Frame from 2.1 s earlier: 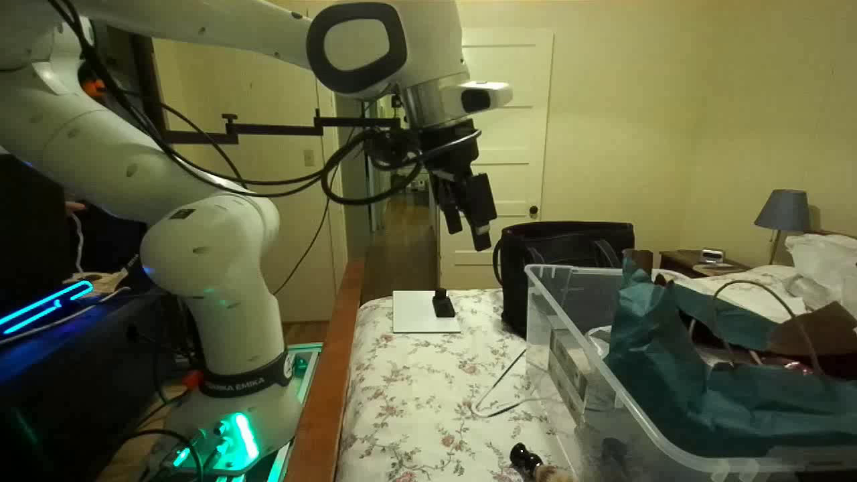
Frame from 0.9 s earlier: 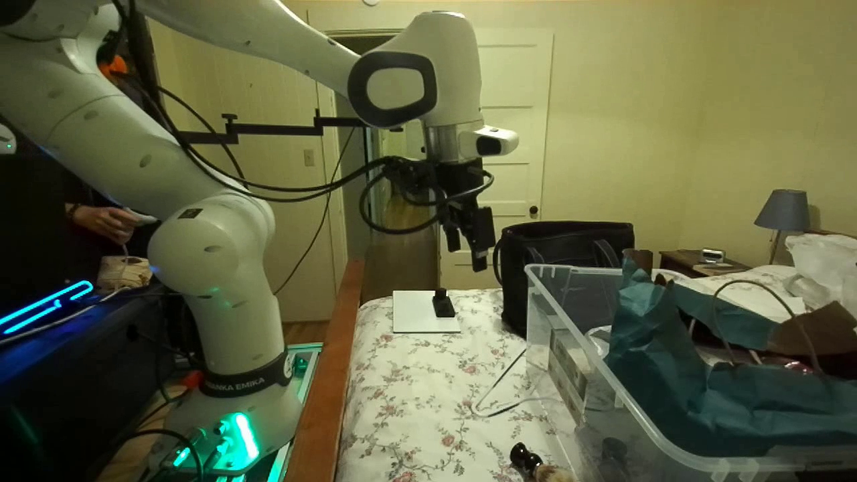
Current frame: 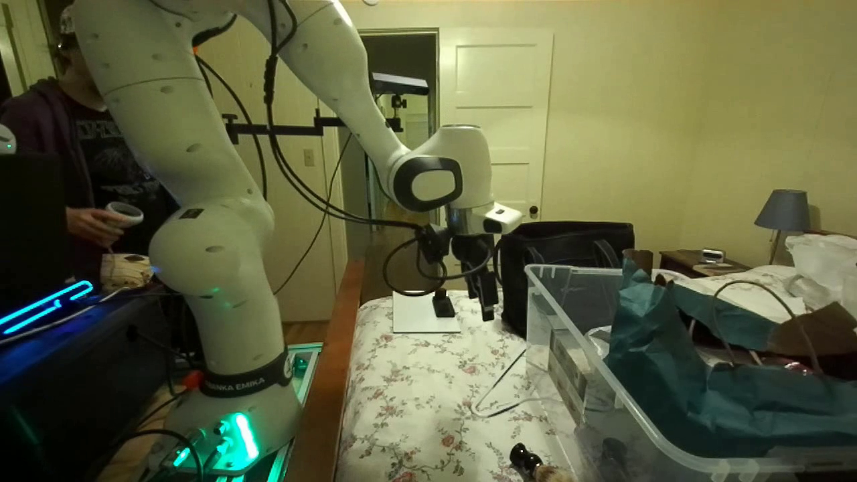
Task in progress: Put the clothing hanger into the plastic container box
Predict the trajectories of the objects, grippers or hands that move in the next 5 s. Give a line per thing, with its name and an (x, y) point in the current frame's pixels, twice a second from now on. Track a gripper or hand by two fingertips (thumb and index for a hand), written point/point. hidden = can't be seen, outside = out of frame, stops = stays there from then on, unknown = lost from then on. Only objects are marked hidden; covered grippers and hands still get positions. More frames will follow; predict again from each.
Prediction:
white plastic clothes hanger: (517, 384) (517, 384) (517, 384) (517, 384) (517, 384) (517, 384) (516, 384) (512, 383) (491, 384) (476, 382) (470, 376)
operator's hand: (115, 213)/(129, 224) (135, 219)/(144, 231) (137, 234)/(145, 248) (138, 250)/(145, 265) (138, 261)/(145, 277) (138, 259)/(145, 275) (135, 253)/(141, 268) (114, 246)/(125, 259) (89, 246)/(96, 260) (67, 227)/(73, 241) (55, 192)/(65, 205)
gripper: (488, 318)/(475, 298) (488, 324)/(475, 303) (483, 369)/(471, 343) (476, 394)/(464, 366) (484, 424)/(472, 396) (488, 424)/(482, 409) (485, 420)/(482, 414) (474, 413)/(473, 408) (450, 419)/(448, 413) (415, 435)/(413, 428) (419, 435)/(417, 428)

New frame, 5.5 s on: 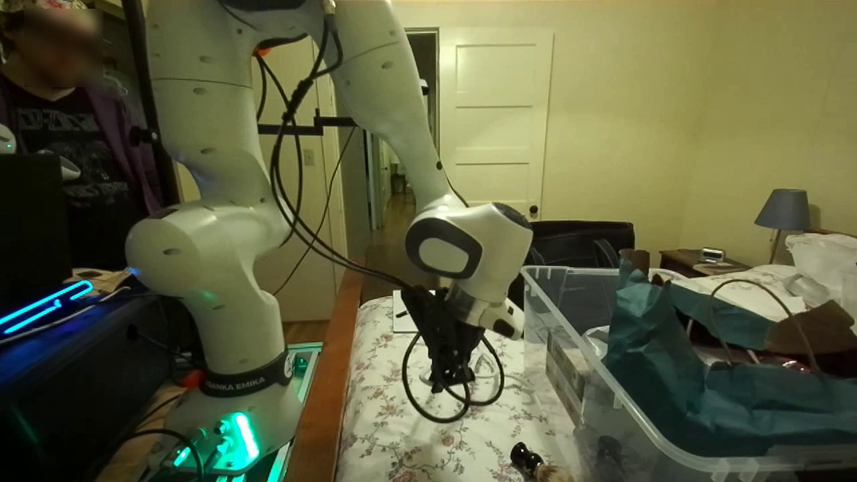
white plastic clothes hanger: (465, 371) (437, 345) (404, 319) (414, 334) (422, 365) (427, 405) (428, 412) stops
operator's hand: (43, 154)/(56, 166) (28, 138)/(41, 151) (40, 133)/(55, 145) outside outside outside outside (72, 172)/(81, 189) (80, 214)/(92, 232) outside (99, 196)/(111, 213)
gripper: (436, 391)/(433, 385) (418, 328)/(416, 323) (389, 274)/(386, 269) (409, 239)/(406, 234) (435, 223)/(432, 219) (438, 246)/(432, 238) (448, 268)/(439, 253) (443, 274)/(436, 260) (467, 305)/(470, 283) (473, 346)/(492, 323) (460, 371)/(485, 351)

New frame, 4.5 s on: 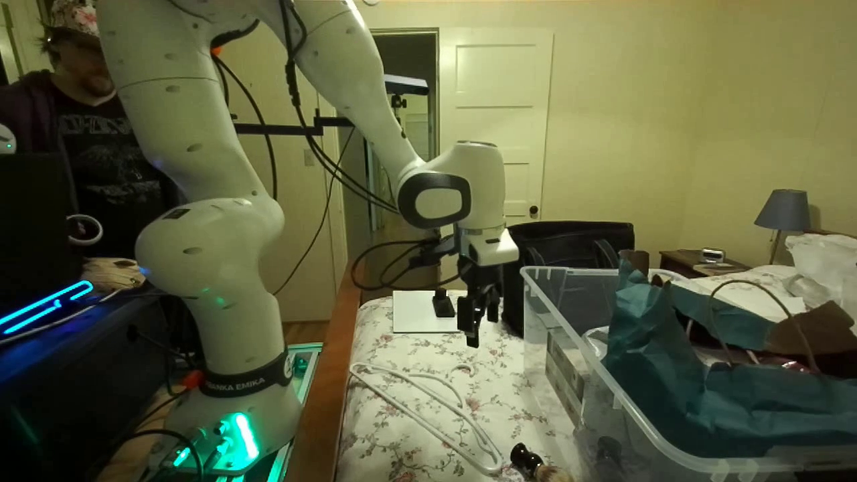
white plastic clothes hanger: (428, 412) (428, 412) (428, 412) (428, 412) (428, 412) (428, 412) (428, 412) (428, 415) (433, 414) (467, 393) (486, 372)
operator's hand: outside (98, 194)/(110, 211) (115, 228)/(127, 242) (106, 236)/(117, 252) (111, 245)/(122, 261) (120, 249)/(131, 264) (126, 248)/(137, 262) (117, 236)/(129, 251) (103, 223)/(117, 237) (67, 194)/(80, 207) (40, 151)/(56, 163)
gripper: (474, 344)/(492, 321) (461, 371)/(485, 351) (459, 373)/(485, 354) (455, 391)/(488, 374) (445, 408)/(479, 393) (442, 422)/(468, 411) (447, 422)/(472, 411) (456, 422)/(464, 418) (463, 420)/(470, 416) (501, 398)/(508, 394) (519, 370)/(526, 365)

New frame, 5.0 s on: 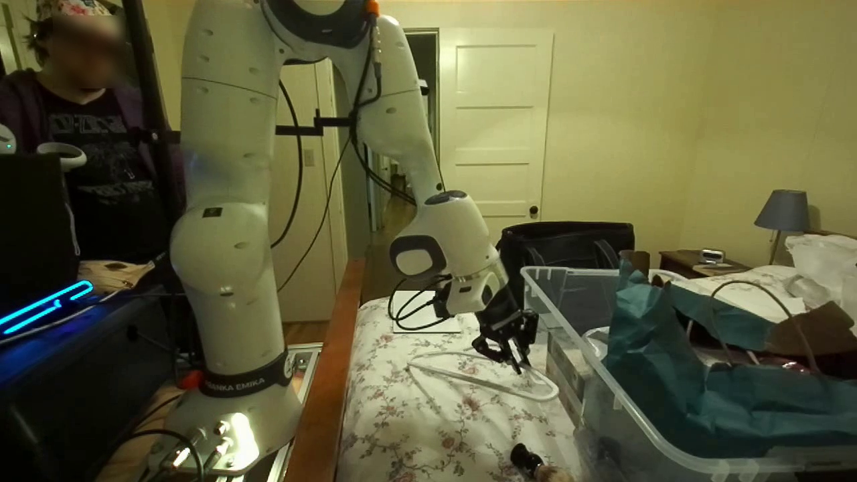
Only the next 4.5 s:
white plastic clothes hanger: (486, 372) (475, 342) (473, 300) (478, 269) (511, 230) (565, 189) (600, 187) (587, 248) (595, 325) (593, 328)
operator's hand: (40, 151)/(56, 163) (40, 142)/(62, 158) (40, 129)/(63, 147) (77, 120)/(93, 136) outside (93, 145)/(111, 161) (123, 158)/(137, 175) (152, 168)/(159, 180) (135, 125)/(150, 147) (87, 103)/(106, 122)
gripper: (519, 370)/(526, 365) (503, 331)/(509, 326) (498, 288)/(503, 282) (500, 252)/(504, 246) (535, 212)/(539, 206) (595, 166)/(600, 158) (620, 168)/(625, 158) (610, 223)/(615, 215) (597, 251)/(611, 227) (566, 228)/(584, 191)

